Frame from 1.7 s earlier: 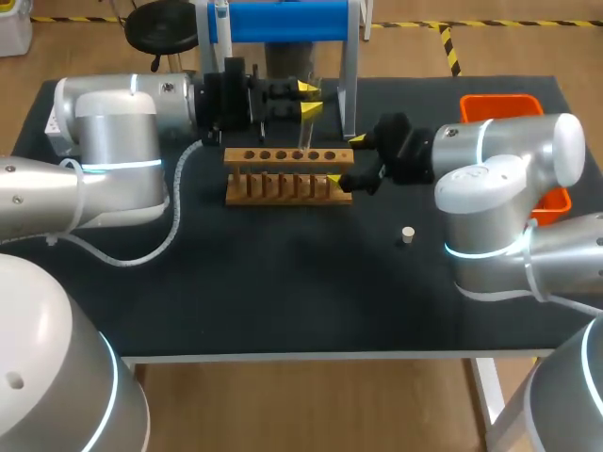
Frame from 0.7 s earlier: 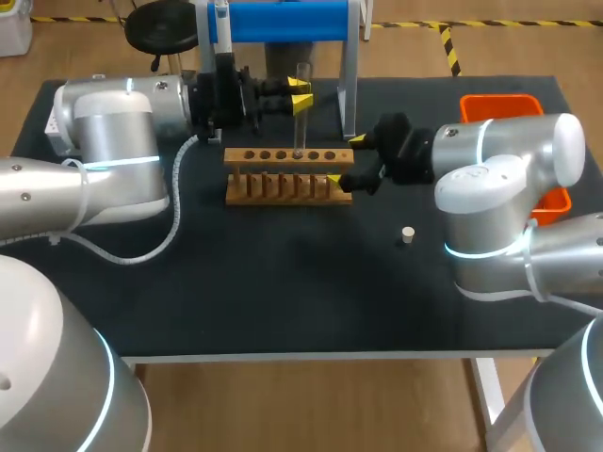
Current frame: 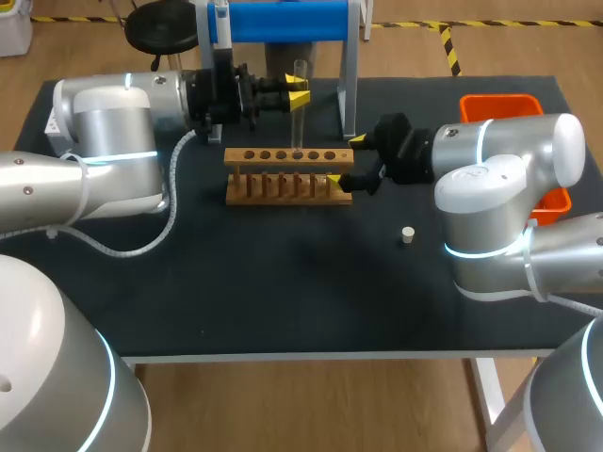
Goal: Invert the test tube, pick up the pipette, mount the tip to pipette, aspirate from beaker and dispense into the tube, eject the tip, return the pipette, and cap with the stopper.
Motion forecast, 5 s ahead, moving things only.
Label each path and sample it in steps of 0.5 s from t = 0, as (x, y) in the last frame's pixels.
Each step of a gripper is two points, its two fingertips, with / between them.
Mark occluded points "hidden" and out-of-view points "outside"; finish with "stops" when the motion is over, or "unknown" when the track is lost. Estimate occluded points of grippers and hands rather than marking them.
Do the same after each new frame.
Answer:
clear glass test tube: (299, 106) (299, 106) (299, 106) (299, 107) (299, 109) (299, 111) (300, 113) (299, 116) (299, 121) (297, 126) (296, 132)
robot's left gripper: (308, 84)/(310, 92) (309, 84)/(310, 91) (309, 84)/(310, 91) (310, 85)/(311, 92) (311, 87)/(313, 94) (309, 91)/(311, 98) (309, 90)/(311, 97) (309, 94)/(310, 100) (308, 100)/(310, 106) (305, 105)/(307, 112) (304, 111)/(306, 118)

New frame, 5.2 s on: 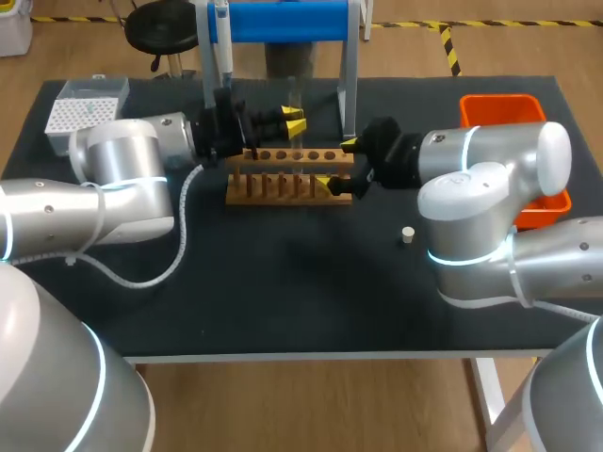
robot's left gripper: (303, 114)/(306, 120) (304, 118)/(306, 124) (303, 123)/(305, 129) (288, 112)/(296, 136) (217, 118)/(234, 142) (185, 123)/(207, 148) (160, 123)/(187, 145) (61, 124)/(101, 137) (34, 107)/(79, 115) (42, 99)/(86, 104) (55, 104)/(97, 106)

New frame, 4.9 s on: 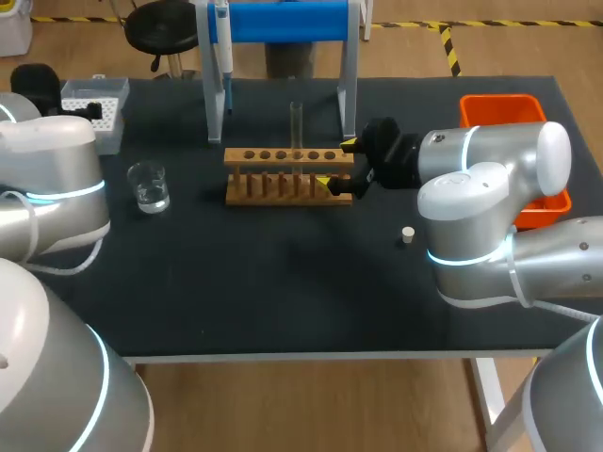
robot's left gripper: (54, 103)/(96, 106) (57, 107)/(99, 108) (60, 107)/(102, 108) (60, 107)/(102, 108) (60, 107)/(102, 108) (61, 106)/(102, 107) (62, 104)/(103, 106) (70, 103)/(102, 105) (73, 99)/(104, 101) (76, 102)/(103, 103) (79, 103)/(99, 104)

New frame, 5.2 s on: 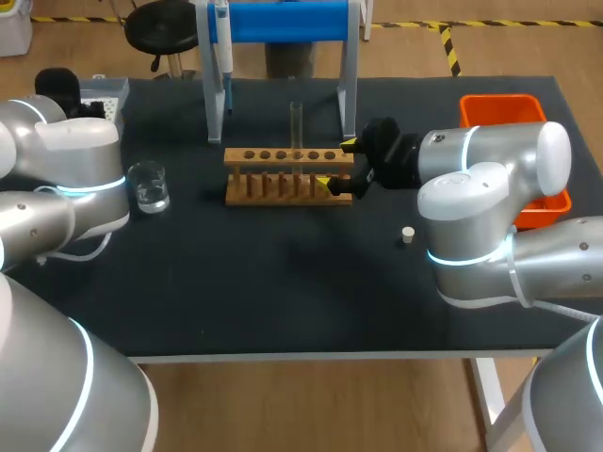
robot's left gripper: (80, 103)/(98, 104) (83, 104)/(97, 105) (85, 105)/(96, 105) (89, 104)/(92, 104) (88, 101)/(91, 101) (87, 99)/(90, 99) (85, 95)/(88, 96) (83, 92)/(86, 92) (81, 85)/(84, 85) (81, 73)/(84, 73) (96, 65)/(99, 66)

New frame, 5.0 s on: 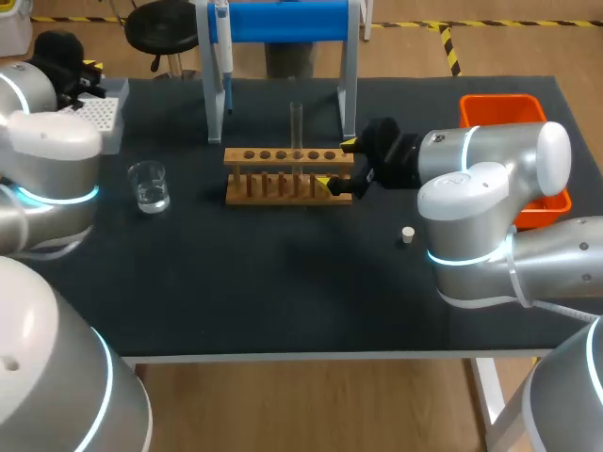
translucent blue pipette tip: hidden hidden (154, 107) (195, 111) (237, 108) (261, 110) (273, 112) stops
robot's left gripper: (96, 65)/(99, 66) (86, 65)/(89, 67) (146, 87)/(148, 90) (198, 98)/(199, 101) (244, 93)/(245, 96) (273, 94)/(274, 97) (281, 91)/(282, 94) (285, 94)/(286, 97) stops
robot's right gripper: (318, 181)/(338, 150) (317, 181)/(338, 150) (317, 181)/(338, 150) (317, 181)/(338, 150) (317, 181)/(338, 150) (317, 181)/(338, 150) (317, 181)/(338, 150) (317, 181)/(338, 150) (316, 182)/(336, 151) (331, 174)/(344, 137) (343, 174)/(346, 133)

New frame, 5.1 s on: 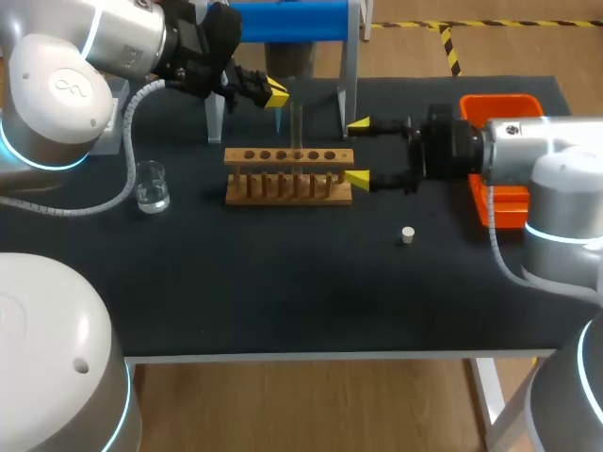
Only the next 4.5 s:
translucent blue pipette tip: (278, 112) (278, 112) (290, 119) (295, 121) stops
robot's left gripper: (286, 95)/(287, 97) (286, 95)/(287, 97) (300, 101)/(301, 103) (306, 104)/(307, 106) stops
robot's right gripper: (342, 174)/(343, 133) (332, 173)/(330, 133) (330, 174)/(329, 134) (326, 166)/(324, 128) (309, 150)/(305, 114) (288, 139)/(285, 104) (282, 135)/(278, 105) (283, 132)/(279, 111) (281, 130)/(277, 117) (280, 125)/(279, 122)

